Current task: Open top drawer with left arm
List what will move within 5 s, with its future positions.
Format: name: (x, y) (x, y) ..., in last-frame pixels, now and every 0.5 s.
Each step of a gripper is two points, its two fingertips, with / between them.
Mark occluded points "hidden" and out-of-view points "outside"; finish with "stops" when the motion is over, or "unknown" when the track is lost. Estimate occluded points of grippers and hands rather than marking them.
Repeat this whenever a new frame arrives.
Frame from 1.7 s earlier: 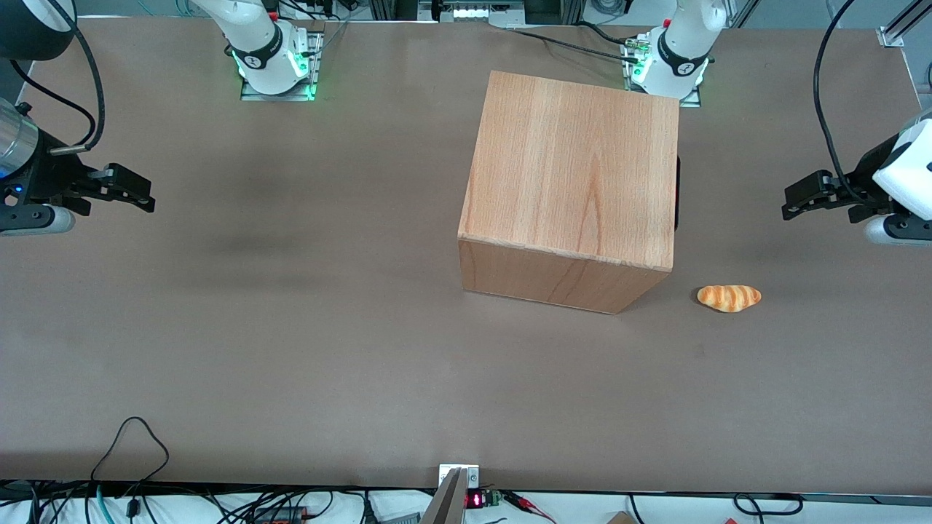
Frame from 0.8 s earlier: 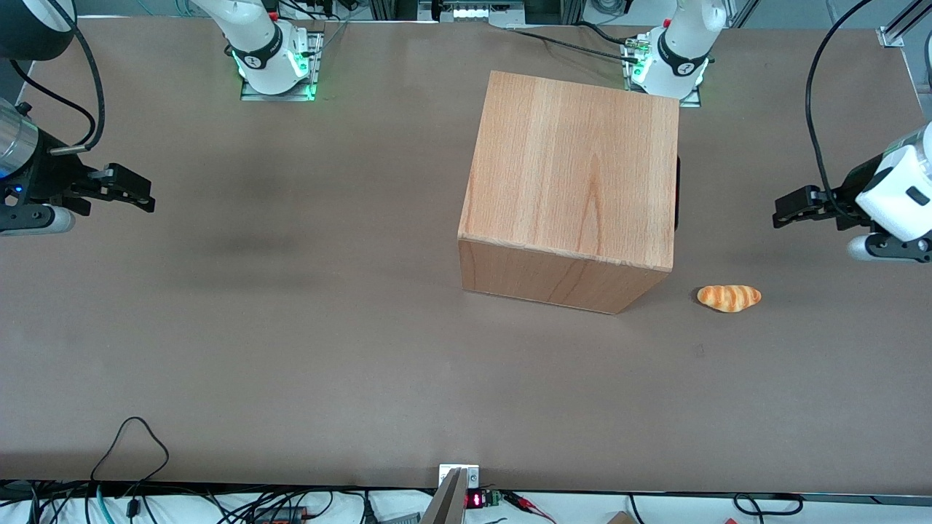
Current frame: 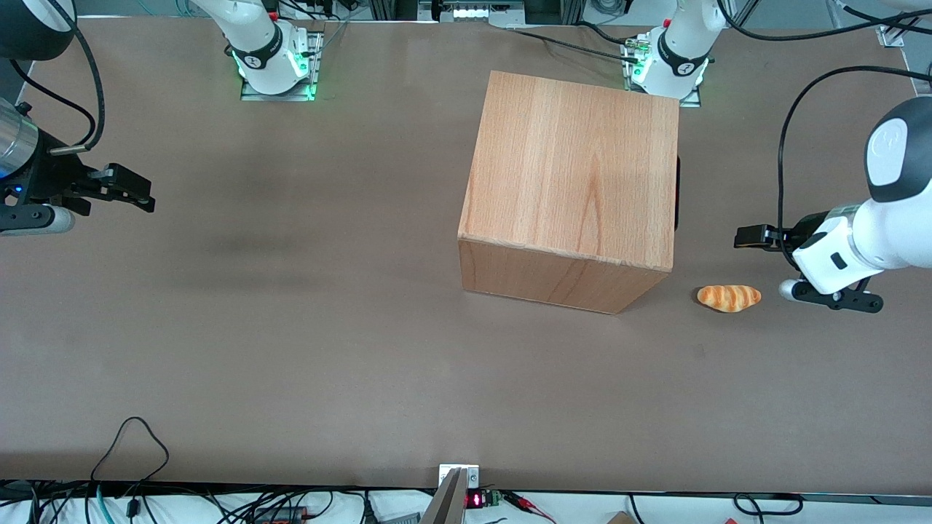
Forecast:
wooden drawer with black handle: (601, 202) (601, 202) (601, 202) (601, 202) (601, 202) (601, 202) (601, 202) (601, 202) (610, 203) (636, 206) (668, 209)
gripper: (737, 242)/(786, 250) (718, 218)/(761, 234) (694, 208)/(732, 223) (680, 201)/(716, 216) (675, 199)/(711, 215) (673, 199)/(708, 214) (668, 203)/(702, 219) (666, 207)/(700, 222) (673, 214)/(707, 229) (698, 223)/(733, 236) (734, 230)/(770, 239)

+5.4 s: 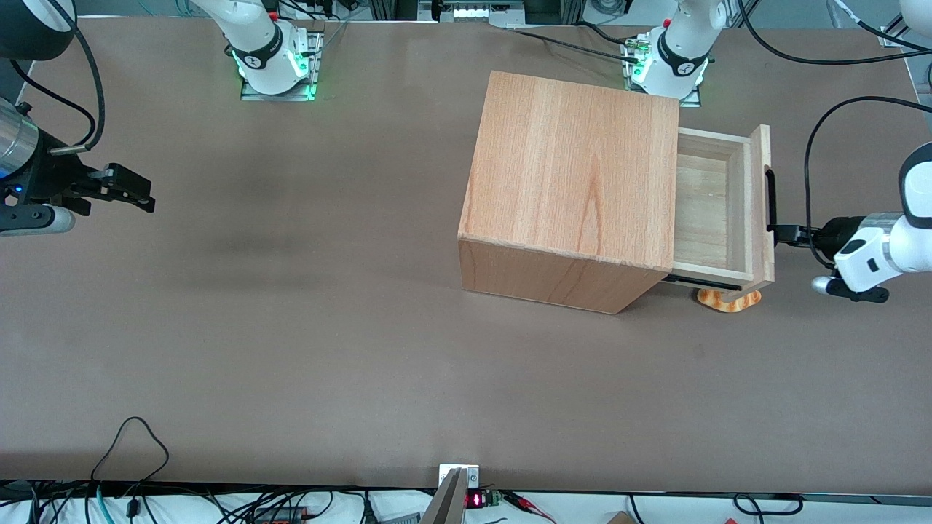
wooden drawer with black handle: (693, 211) (725, 214) (736, 215) (741, 216) stops
gripper: (759, 234)/(795, 241) (789, 241)/(825, 245) (802, 243)/(838, 246) (806, 243)/(842, 246) (810, 243)/(846, 249) (814, 242)/(849, 250) (829, 235)/(865, 244) (862, 224)/(904, 238) (823, 205)/(872, 219) (766, 195)/(819, 204) (715, 196)/(772, 207)

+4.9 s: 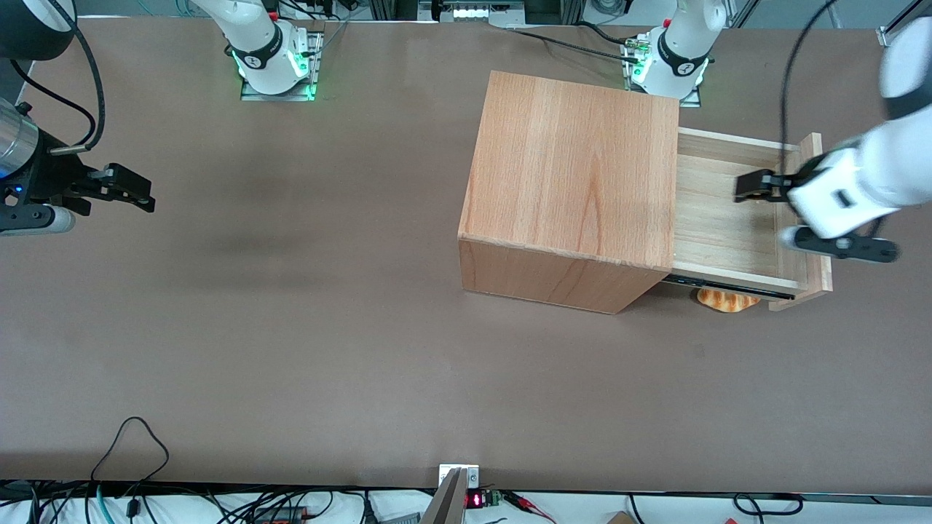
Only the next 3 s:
gripper: (736, 196)/(792, 206) (741, 222)/(798, 228) (787, 216)/(847, 220) (791, 202)/(849, 205) (785, 198)/(842, 197) (782, 189)/(839, 191) (782, 184)/(840, 187)

